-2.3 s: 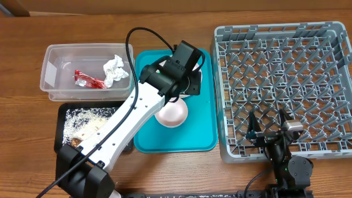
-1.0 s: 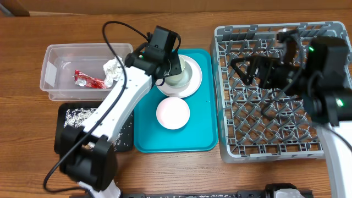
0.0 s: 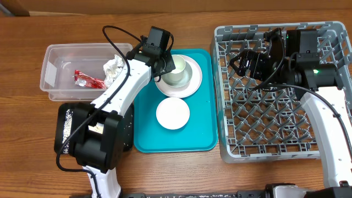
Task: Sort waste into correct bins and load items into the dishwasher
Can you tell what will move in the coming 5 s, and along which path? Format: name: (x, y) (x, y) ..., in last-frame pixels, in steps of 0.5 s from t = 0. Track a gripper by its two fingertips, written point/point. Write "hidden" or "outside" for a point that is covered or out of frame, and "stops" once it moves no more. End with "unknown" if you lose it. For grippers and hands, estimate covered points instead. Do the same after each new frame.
white cup: (175, 69) (175, 70) (175, 70) (176, 71) (179, 64) (190, 59) (201, 54) (209, 59) (213, 61) (213, 60) (212, 59)
robot's left gripper: (161, 67)/(166, 65) (164, 68)/(168, 66) (164, 70)/(168, 69) (167, 72)/(168, 71) (171, 68)/(171, 68) (176, 48)/(176, 48) (191, 55)/(191, 55) (202, 60)/(202, 60) (203, 61)/(203, 61) stops
robot's right gripper: (231, 62)/(253, 69) (231, 63)/(253, 69) (231, 63)/(253, 70) (231, 64)/(253, 71) (232, 67)/(254, 73) (219, 72)/(232, 68) (219, 75)/(222, 62) (215, 76)/(217, 61) (214, 73)/(216, 62) (214, 71)/(216, 60) (214, 69)/(216, 59)

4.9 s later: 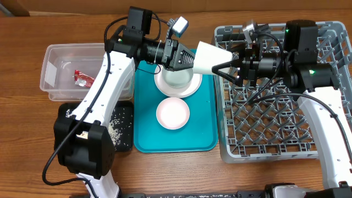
white cup: (212, 59) (213, 57) (226, 53) (233, 54) (239, 57) (241, 58) (238, 64) (234, 67) stops
robot's left gripper: (203, 62)/(203, 62) (201, 61)/(203, 60) (175, 63)/(182, 59) (161, 67)/(181, 59) stops
robot's right gripper: (214, 70)/(216, 59) (213, 67)/(218, 58) (223, 58)/(235, 57) (238, 60)/(253, 63) (238, 62)/(253, 65) (238, 61)/(254, 65) (236, 66)/(251, 70) (233, 67)/(253, 72) (244, 52)/(244, 52) (244, 57)/(244, 57) (242, 62)/(242, 62)

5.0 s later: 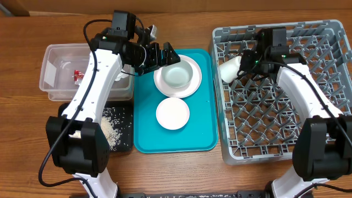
robot's left gripper: (160, 67)/(180, 59) (160, 67)/(180, 59) (160, 67)/(180, 59) (158, 80)/(171, 75) (143, 89)/(166, 84) (140, 89)/(165, 84) stops
robot's right gripper: (242, 62)/(242, 62) (229, 61)/(237, 62) (226, 63)/(238, 66) (229, 62)/(252, 66) (227, 88)/(235, 89) (221, 89)/(226, 88) (221, 88)/(227, 87) (221, 92)/(226, 91) (220, 94)/(225, 93) stops

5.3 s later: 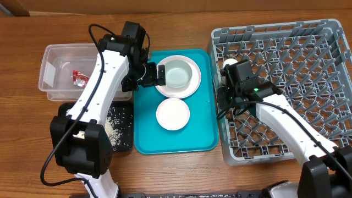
small pink bowl: (173, 114) (173, 114) (173, 114) (173, 114) (173, 114) (173, 114) (173, 114) (173, 114) (175, 113) (181, 108) (186, 105)
robot's left gripper: (139, 89)/(165, 84) (139, 89)/(165, 84) (139, 89)/(165, 84) (139, 89)/(165, 84) (139, 89)/(165, 84) (141, 81)/(166, 76) (164, 104)/(169, 104) (155, 114)/(167, 113) (157, 119)/(161, 119) (159, 115)/(160, 115) (171, 107)/(171, 107)
robot's right gripper: (220, 97)/(225, 97) (219, 94)/(223, 94) (220, 92)/(222, 92) (219, 91)/(222, 91) (209, 75)/(229, 73) (209, 71)/(236, 73) (214, 74)/(242, 74) (214, 74)/(243, 74) (214, 74)/(243, 75) (214, 77)/(239, 77) (212, 99)/(221, 99)

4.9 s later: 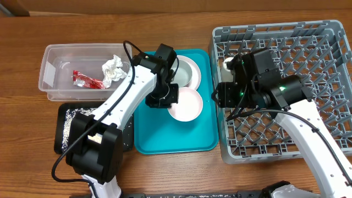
small pink bowl: (185, 105) (189, 105) (190, 104) (192, 102) (193, 101) (193, 100) (199, 81) (224, 47) (274, 32) (319, 36) (304, 42)
robot's left gripper: (170, 107)/(170, 107) (174, 108)/(174, 108) (176, 107)/(176, 107) (177, 106)/(177, 106) (179, 105)/(179, 105) (180, 105)/(182, 105) (183, 100)/(191, 99) (177, 96)/(197, 89) (151, 91)/(176, 90) (144, 89)/(170, 89) (144, 89)/(170, 89)
robot's right gripper: (212, 97)/(224, 98) (209, 98)/(218, 99) (197, 102)/(207, 102) (202, 100)/(208, 100) (206, 101)/(209, 100) (209, 99)/(210, 99) (216, 84)/(216, 84) (241, 47)/(241, 47) (302, 30)/(303, 30) (341, 41)/(341, 41) (318, 44)/(319, 44)

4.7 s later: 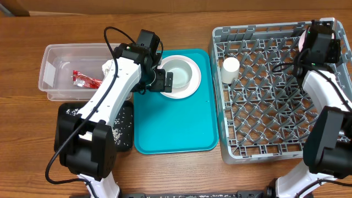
small pink bowl: (313, 43) (297, 42) (291, 45) (284, 52) (276, 58) (273, 62) (269, 66) (267, 74) (266, 74) (268, 72) (270, 71)
robot's left gripper: (144, 89)/(170, 89) (144, 89)/(170, 89) (144, 89)/(170, 89) (144, 89)/(170, 89) (144, 89)/(170, 89) (144, 89)/(170, 89) (144, 89)/(170, 89) (144, 89)/(170, 89) (144, 89)/(170, 89) (145, 86)/(170, 86) (121, 56)/(147, 48)
robot's right gripper: (332, 44)/(332, 44) (314, 47)/(314, 47) (300, 54)/(304, 53) (281, 67)/(297, 60) (286, 71)/(308, 60) (292, 55)/(320, 48) (262, 53)/(262, 53) (267, 69)/(267, 69) (257, 69)/(263, 70) (219, 88)/(229, 88) (194, 86)/(212, 83)

